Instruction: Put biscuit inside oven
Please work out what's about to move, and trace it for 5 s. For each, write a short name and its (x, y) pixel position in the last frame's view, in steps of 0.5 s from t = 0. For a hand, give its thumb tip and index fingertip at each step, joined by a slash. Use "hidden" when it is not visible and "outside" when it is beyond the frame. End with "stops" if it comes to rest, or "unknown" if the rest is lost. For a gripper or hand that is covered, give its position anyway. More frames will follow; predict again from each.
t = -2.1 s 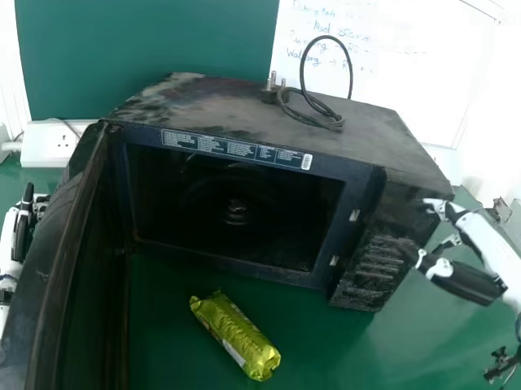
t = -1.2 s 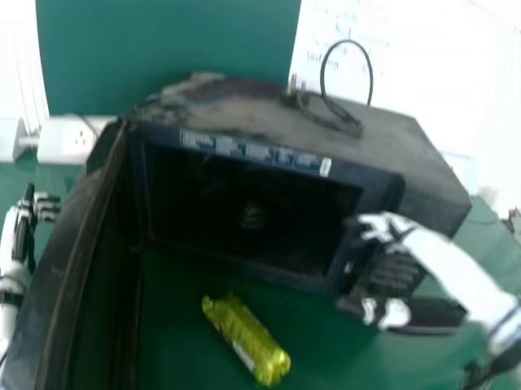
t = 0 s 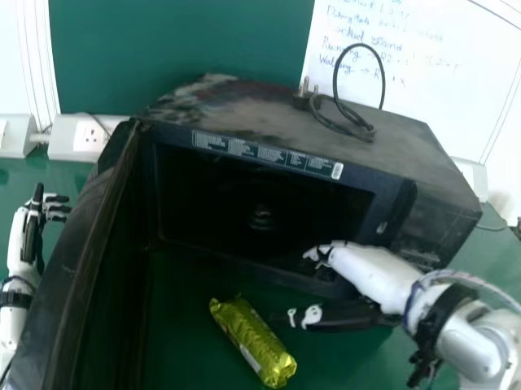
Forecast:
right robot hand: (269, 318)/(299, 265) (245, 329)/(273, 271) (237, 340)/(273, 289) (238, 346)/(272, 298) (239, 352)/(272, 306) (239, 358)/(271, 314) (229, 336)/(268, 308) (230, 333)/(267, 302) (232, 348)/(264, 313) (231, 351)/(260, 315) (230, 355)/(257, 316)

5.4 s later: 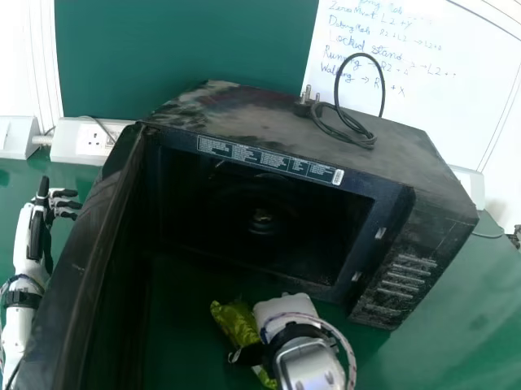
yellow-green biscuit packet: (253, 344) (254, 345) (255, 345) (256, 345) (265, 310) (261, 280) (254, 255) (250, 239) (245, 223) (241, 206) (248, 201)
right robot hand: (229, 358)/(254, 318) (231, 353)/(256, 318) (233, 348)/(258, 319) (234, 344)/(260, 319) (242, 304)/(265, 274) (239, 275)/(263, 246) (231, 253)/(255, 218) (228, 236)/(251, 203) (225, 220)/(247, 188) (222, 204)/(243, 174) (232, 199)/(250, 171)

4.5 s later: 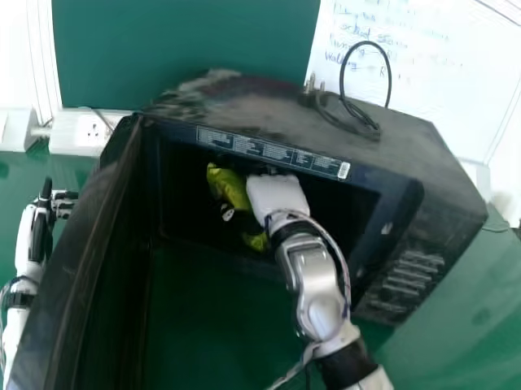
yellow-green biscuit packet: (241, 206) (248, 201) (251, 196) (243, 205) (238, 214) (238, 214) (238, 214) (239, 216) (239, 216) hidden hidden
black microwave oven door: (90, 290) (90, 290) (90, 290) (90, 290) (90, 290) (90, 290) (90, 290) (90, 290) (194, 281) (227, 256) (260, 231)
left robot hand: (48, 178)/(82, 195) (47, 179)/(82, 195) (47, 179)/(81, 195) (47, 178)/(81, 195) (47, 179)/(81, 195) (47, 179)/(81, 196) (48, 179)/(81, 195) (62, 190)/(91, 195) (118, 236)/(144, 219) (140, 260)/(157, 236) (162, 284)/(170, 253)
right robot hand: (222, 204)/(243, 174) (232, 199)/(250, 171) (235, 195)/(254, 169) (230, 201)/(255, 170) (230, 228)/(258, 189) (246, 254)/(272, 202) (284, 279)/(306, 206) (346, 269)/(366, 203) (422, 223)/(449, 184) (439, 214)/(466, 180) (457, 205)/(483, 176)

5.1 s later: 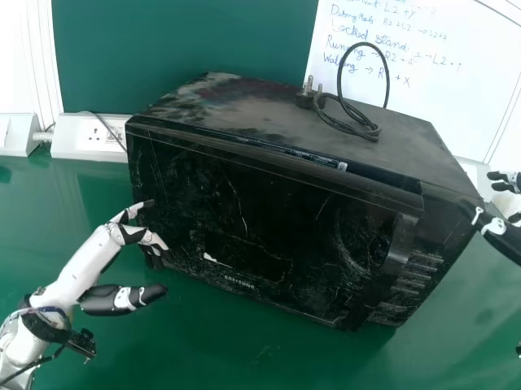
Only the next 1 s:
left robot hand: (166, 289)/(173, 257) (154, 279)/(164, 253) (56, 193)/(91, 206)

